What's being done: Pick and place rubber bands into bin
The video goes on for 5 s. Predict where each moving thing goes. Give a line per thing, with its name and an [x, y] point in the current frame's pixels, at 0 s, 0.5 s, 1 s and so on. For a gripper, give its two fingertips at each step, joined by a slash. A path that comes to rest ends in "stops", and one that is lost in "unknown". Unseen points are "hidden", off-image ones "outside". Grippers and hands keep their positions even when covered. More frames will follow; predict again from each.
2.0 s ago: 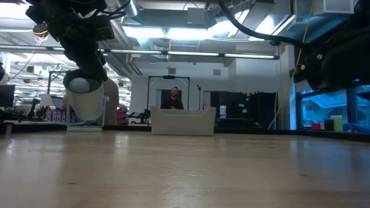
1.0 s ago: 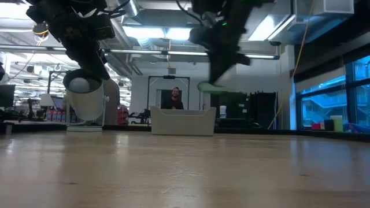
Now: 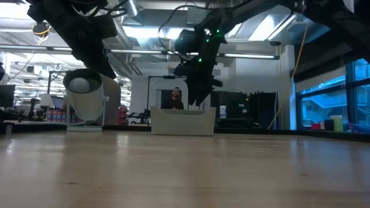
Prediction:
dark blue-gray rubber band: hidden hidden hidden hidden hidden hidden hidden hidden hidden [226, 85] [216, 96]
robot's left gripper: [115, 78]/[115, 78] [114, 77]/[114, 77] [112, 77]/[112, 77] [111, 78]/[111, 78] [110, 78]/[110, 78] [108, 80]/[108, 80] [107, 80]/[107, 80] [107, 80]/[107, 80] [109, 79]/[109, 79] [112, 78]/[112, 78] [114, 79]/[114, 79]
robot's right gripper: [190, 104]/[196, 105] [205, 63]/[208, 65] [205, 47]/[205, 47] [256, 21]/[258, 22] [284, 50]/[288, 54] outside outside outside [301, 86]/[301, 86] [211, 82]/[211, 82] [194, 94]/[194, 94]

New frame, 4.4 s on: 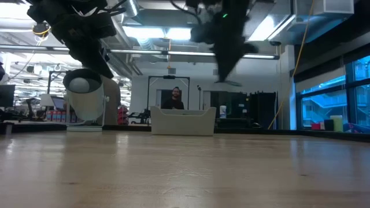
dark blue-gray rubber band: [228, 83] [218, 94] [207, 104] [197, 115] [191, 115] stops
robot's left gripper: [112, 77]/[112, 77] [114, 79]/[114, 79] [115, 80]/[115, 80] [114, 80]/[114, 80] [114, 80]/[114, 80] [112, 79]/[112, 79] [105, 74]/[105, 74] [104, 74]/[104, 74] [107, 75]/[107, 75] stops
robot's right gripper: [223, 81]/[223, 81] [197, 88]/[197, 88] [192, 115]/[193, 115] [198, 111]/[205, 111] [200, 97]/[205, 98] [223, 90]/[223, 90] [320, 89]/[320, 89] outside outside outside outside

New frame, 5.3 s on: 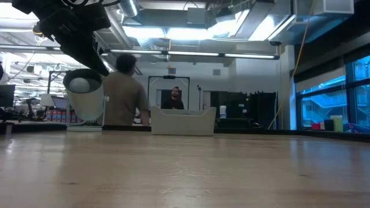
robot's right gripper: outside outside outside outside outside outside [286, 93]/[286, 93] [221, 78]/[221, 78] [294, 68]/[294, 68] outside outside

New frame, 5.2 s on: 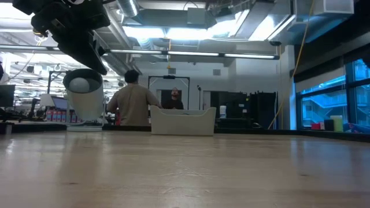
red rubber band: hidden hidden [298, 113] [244, 102] [191, 91] [185, 106] hidden hidden hidden hidden hidden
robot's left gripper: [105, 73]/[105, 73] [104, 73]/[104, 73] [104, 73]/[104, 73] [104, 73]/[104, 73] [107, 72]/[107, 72] [112, 68]/[112, 68] stops
robot's right gripper: outside outside [293, 65]/[293, 65] [220, 61]/[220, 61] [185, 64]/[185, 64] [183, 92]/[183, 92] [188, 102]/[193, 103] [200, 85]/[206, 87] [234, 65]/[239, 68] [261, 62]/[262, 62] [272, 47]/[273, 49]

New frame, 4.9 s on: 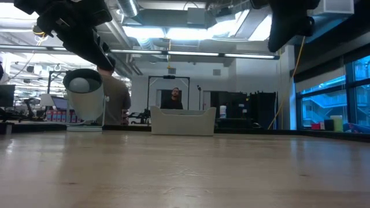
wide black rubber band: hidden hidden hidden hidden hidden [256, 99] [230, 105] [205, 110] [189, 114] stops
robot's left gripper: [111, 69]/[111, 69] [111, 69]/[111, 69] [111, 69]/[111, 69] [110, 69]/[109, 69] [110, 69]/[110, 69] [112, 69]/[112, 69] [118, 72]/[118, 72] [120, 73]/[120, 73] [122, 72]/[122, 72] [129, 65]/[129, 65] [123, 55]/[123, 55]
robot's right gripper: [272, 50]/[273, 53] outside outside outside outside [225, 93]/[225, 93] [190, 83]/[190, 83] [183, 104]/[186, 104] [187, 101]/[194, 102] [204, 79]/[207, 81] [238, 61]/[238, 62]

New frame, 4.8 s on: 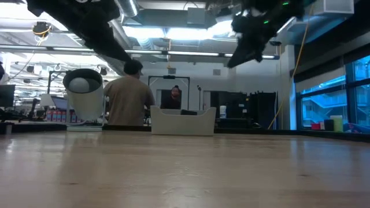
robot's left gripper: [131, 61]/[131, 61] [111, 46]/[111, 46] [90, 54]/[90, 54] [91, 44]/[91, 44] stops
robot's right gripper: [227, 67]/[227, 67] [245, 68]/[245, 68] [245, 67]/[245, 68] [249, 61]/[249, 61] [269, 69]/[269, 69] [295, 52]/[295, 52] [294, 47]/[294, 47] stops

